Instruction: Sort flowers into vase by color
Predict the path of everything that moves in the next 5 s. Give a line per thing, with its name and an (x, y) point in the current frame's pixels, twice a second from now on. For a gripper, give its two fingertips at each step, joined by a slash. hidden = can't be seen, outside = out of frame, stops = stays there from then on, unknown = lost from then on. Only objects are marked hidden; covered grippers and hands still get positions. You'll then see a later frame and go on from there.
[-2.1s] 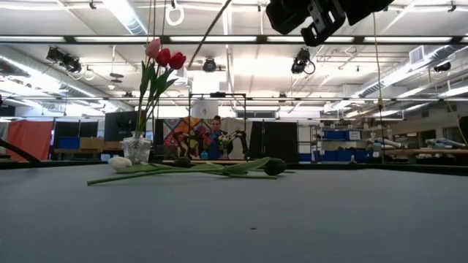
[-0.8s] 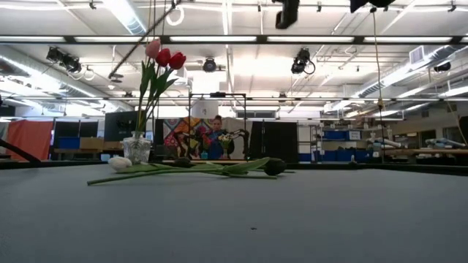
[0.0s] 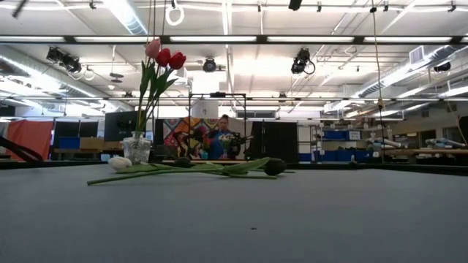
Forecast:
robot's right gripper: outside outside outside outside outside outside outside outside outside outside outside/(283, 2)

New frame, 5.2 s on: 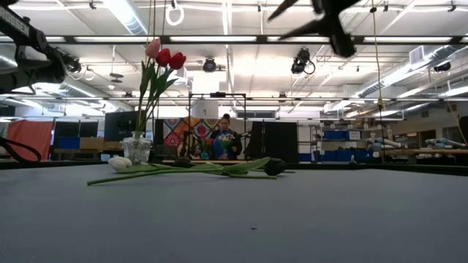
white tulip: (179, 169) (179, 169) (179, 169) (180, 169) (185, 163) (179, 84) (184, 26) (187, 6) hidden hidden hidden
black tulip: (206, 170) (206, 170) (206, 170) (206, 170) (209, 165) (231, 106) (235, 106) (236, 121) (212, 173) (208, 180) (208, 180)
robot's left gripper: outside outside outside (95, 5)/outside outside outside outside outside outside outside outside
robot's right gripper: (269, 20)/(279, 39) (211, 87)/(221, 101) (179, 139)/(188, 142) (185, 176)/(191, 176) (191, 171)/(192, 171) (188, 91)/(188, 91) (167, 14)/(168, 14) outside outside outside outside

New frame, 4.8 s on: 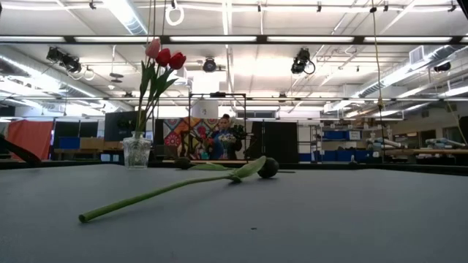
robot's right gripper: outside outside outside outside outside/(163, 6) (167, 17)/(173, 28) (167, 6)/(174, 18) (183, 24)/(193, 36) (208, 91)/(229, 103) (232, 164)/(255, 170) (231, 181)/(245, 184)

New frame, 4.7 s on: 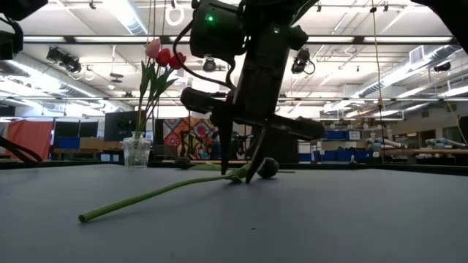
black tulip: (208, 179) (211, 175) (164, 122) (91, 45) (81, 25) (73, 8) (73, 7) (75, 4) (74, 2) hidden hidden
robot's right gripper: (226, 177)/(250, 183) (232, 180)/(234, 181) (136, 101)/(137, 102) (108, 37)/(109, 37) outside outside outside outside outside outside outside

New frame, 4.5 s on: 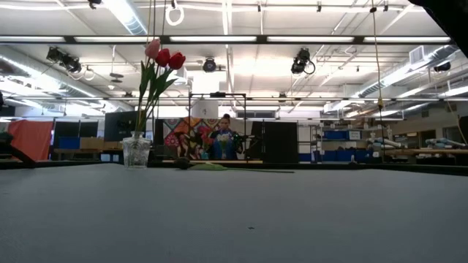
black tulip: hidden hidden hidden (108, 9) (99, 8) (80, 4) (66, 8) (27, 9) hidden hidden hidden
robot's right gripper: outside outside outside outside outside outside outside outside/(171, 2) outside outside outside

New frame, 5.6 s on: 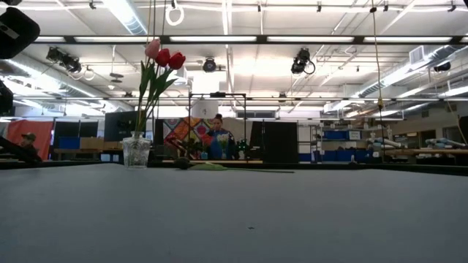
black tulip: (223, 168) (223, 168) (223, 168) (223, 168) (223, 168) (223, 168) (223, 168) (223, 168) (225, 168) (228, 167) (221, 132)
robot's left gripper: outside outside outside (46, 32)/(31, 16) (71, 56)/(65, 46) (88, 45)/(88, 34) (119, 56)/(123, 46) (147, 90)/(152, 85) (151, 96)/(157, 91) (148, 75)/(153, 68) (125, 89)/(130, 82)
robot's right gripper: outside outside (174, 11)/(193, 32) (193, 86)/(209, 96) (218, 127)/(231, 134) (237, 155)/(247, 159) (245, 173)/(254, 175) (252, 174)/(259, 175) (260, 175)/(267, 176) (260, 175)/(261, 175) (239, 141)/(239, 142)

